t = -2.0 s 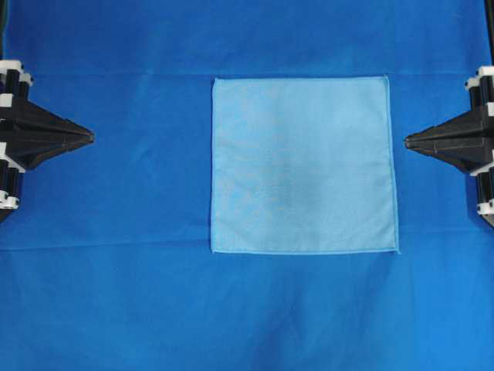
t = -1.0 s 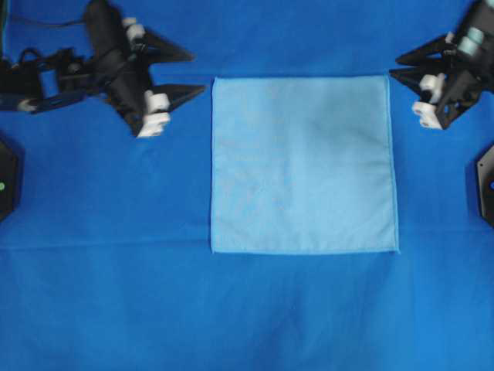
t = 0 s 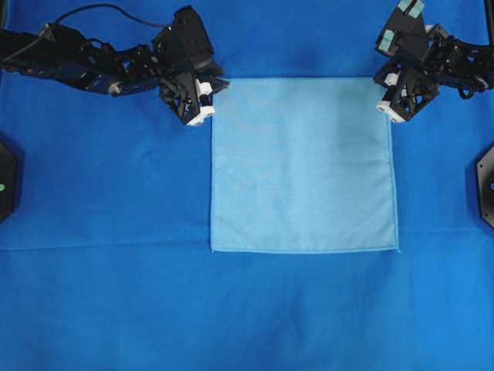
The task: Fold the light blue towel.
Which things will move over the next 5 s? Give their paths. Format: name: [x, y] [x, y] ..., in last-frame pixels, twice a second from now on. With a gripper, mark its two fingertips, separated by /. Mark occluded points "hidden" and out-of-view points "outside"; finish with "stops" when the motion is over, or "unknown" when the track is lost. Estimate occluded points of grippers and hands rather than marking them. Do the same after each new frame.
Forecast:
light blue towel: [304, 165] [304, 163] [304, 162] [304, 175] [304, 196] [304, 203] stops
robot's left gripper: [222, 69]/[228, 83] [225, 74]/[227, 80] [230, 65]/[232, 71] [231, 125]/[232, 131] [233, 197]/[232, 204] [226, 225]/[224, 232] [230, 218]/[224, 242] [235, 195]/[226, 232] [238, 158]/[234, 194] [236, 147]/[233, 181] [227, 162]/[226, 171]
robot's right gripper: [372, 81]/[380, 68] [376, 77]/[383, 66] [383, 71]/[390, 59] [385, 119]/[391, 107] [387, 197]/[390, 184] [388, 231]/[389, 217] [383, 237]/[385, 218] [380, 236]/[382, 191] [376, 182]/[390, 142] [372, 175]/[388, 138] [378, 163]/[382, 151]

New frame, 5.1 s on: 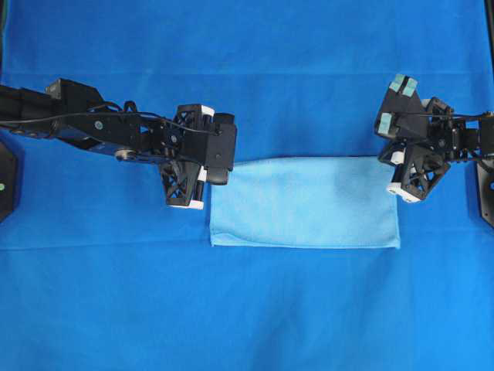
light blue towel: [304, 202] [304, 188] [315, 174] [327, 161] [335, 151] [336, 148] [353, 151] [378, 158] [352, 163] [321, 169] [308, 169]
robot's left gripper: [226, 164]/[226, 170] [231, 156]/[230, 163] [238, 141]/[237, 149] [244, 158]/[243, 166] [298, 223]/[296, 232] [338, 234]/[336, 242] [372, 240]/[370, 249] [400, 247]/[398, 256] [317, 240]/[316, 248] [297, 243]/[297, 251] [300, 228]/[295, 278]
robot's right gripper: [377, 162]/[382, 150] [380, 150]/[386, 137] [402, 120]/[409, 106] [398, 108]/[405, 94] [378, 54]/[387, 40] [343, 38]/[351, 25] [367, 41]/[376, 27] [377, 51]/[386, 38] [302, 62]/[308, 49] [280, 71]/[286, 58] [273, 93]/[287, 52]

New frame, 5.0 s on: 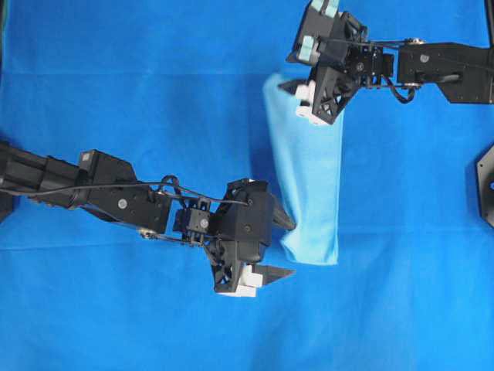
light blue towel: [307, 169] [297, 172] [295, 172] [295, 172] [295, 172] [295, 172] [295, 172] [295, 167] [295, 162] [295, 163] [295, 183]
robot's left gripper: [301, 227]/[295, 279] [282, 211]/[273, 271] [243, 122]/[243, 181] [222, 112]/[225, 169] [246, 91]/[253, 146] [262, 59]/[277, 103] [256, 63]/[271, 99] [261, 81]/[263, 88] [269, 70]/[271, 77] [269, 74]/[271, 81] [262, 146]/[262, 154]
robot's right gripper: [272, 96]/[287, 51] [294, 118]/[305, 71] [360, 133]/[372, 84] [374, 147]/[383, 99] [361, 123]/[377, 80] [333, 102]/[351, 65] [320, 104]/[338, 69] [329, 95]/[336, 82] [337, 86]/[344, 73] [339, 86]/[347, 72] [344, 147]/[351, 131]

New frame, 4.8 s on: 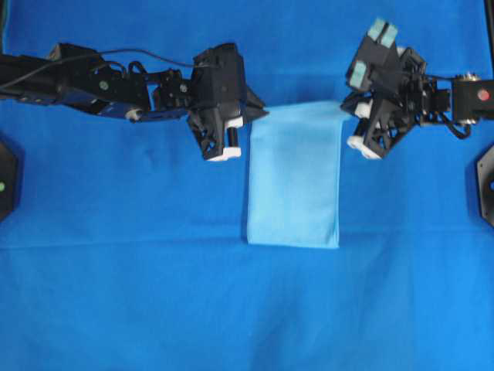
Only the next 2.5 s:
light blue towel: [295, 175] [294, 195] [294, 202] stops
robot's left gripper: [266, 106]/[267, 114] [259, 193]/[258, 201] [255, 222]/[253, 230] [259, 221]/[255, 239] [261, 210]/[253, 245] [233, 192]/[224, 234]
robot's right gripper: [343, 114]/[351, 99] [343, 191]/[348, 175] [337, 220]/[342, 204] [332, 230]/[339, 204] [322, 253]/[330, 210] [353, 228]/[359, 178]

